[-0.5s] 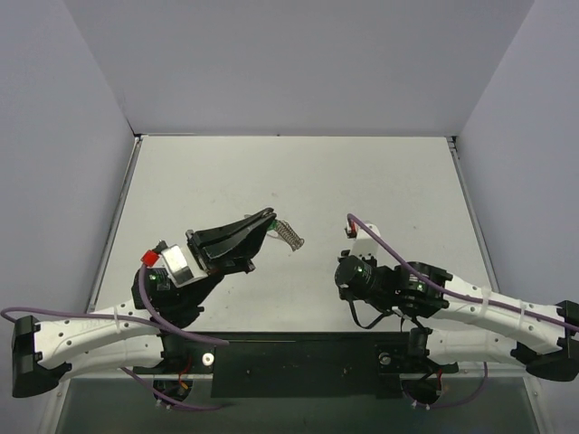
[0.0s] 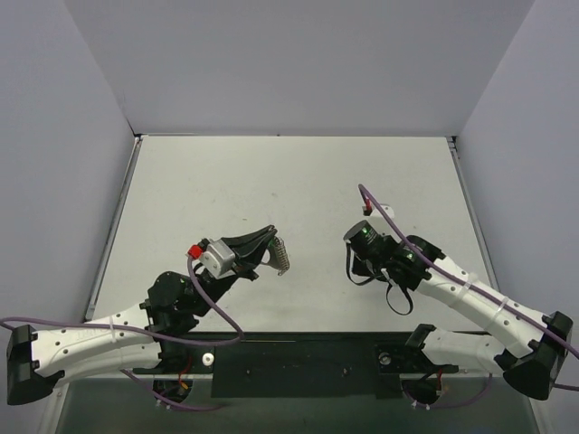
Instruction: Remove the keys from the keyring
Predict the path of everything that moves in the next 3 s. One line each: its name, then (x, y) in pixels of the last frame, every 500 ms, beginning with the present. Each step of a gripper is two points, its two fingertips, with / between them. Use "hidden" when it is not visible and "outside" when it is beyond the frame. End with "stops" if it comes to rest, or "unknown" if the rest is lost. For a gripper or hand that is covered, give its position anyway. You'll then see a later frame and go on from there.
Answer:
large metal keyring with small rings and green tag: (275, 253) (261, 254) (247, 250) (228, 239) (222, 234) stops
robot's left gripper: (274, 227)/(274, 227) (255, 230)/(255, 230) (242, 227)/(242, 227) (222, 220)/(243, 222) (212, 200)/(240, 200) (191, 229)/(217, 229) (183, 249)/(210, 251)
robot's right gripper: (358, 263)/(361, 264) (344, 256)/(377, 257) (347, 258)/(380, 260) (353, 266)/(386, 269) (354, 266)/(388, 269) (361, 257)/(393, 261) (389, 250)/(413, 260)

